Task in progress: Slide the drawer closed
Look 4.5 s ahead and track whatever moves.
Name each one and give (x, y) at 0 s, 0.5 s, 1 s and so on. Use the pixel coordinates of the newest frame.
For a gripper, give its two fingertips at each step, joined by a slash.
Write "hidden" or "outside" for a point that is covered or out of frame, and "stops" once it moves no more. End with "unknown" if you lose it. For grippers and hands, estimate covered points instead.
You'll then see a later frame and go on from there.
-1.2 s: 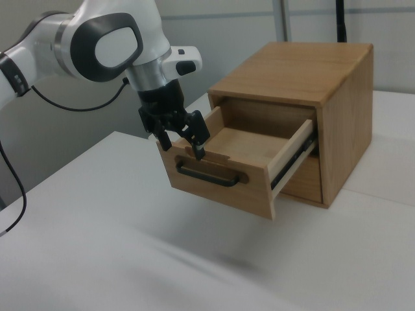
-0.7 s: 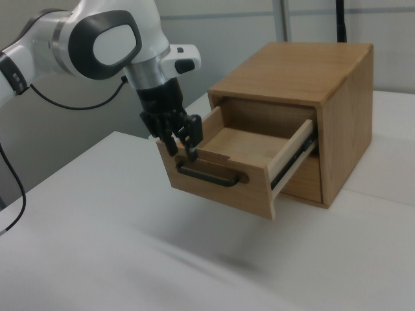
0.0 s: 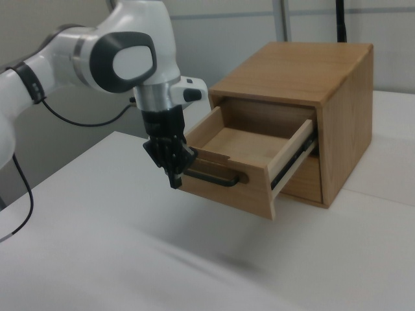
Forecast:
wooden drawer with black handle: (236, 159) (236, 159) (236, 159) (246, 151) (258, 138) (267, 128) (268, 126) stops
gripper: (178, 186)/(178, 186) (189, 192)/(189, 192) (203, 186)/(202, 186) (214, 170)/(213, 170) (246, 148)/(245, 148) (267, 135)/(266, 135) (267, 133)/(267, 133) (243, 129)/(243, 129) (198, 153)/(198, 153) (199, 158)/(185, 156)

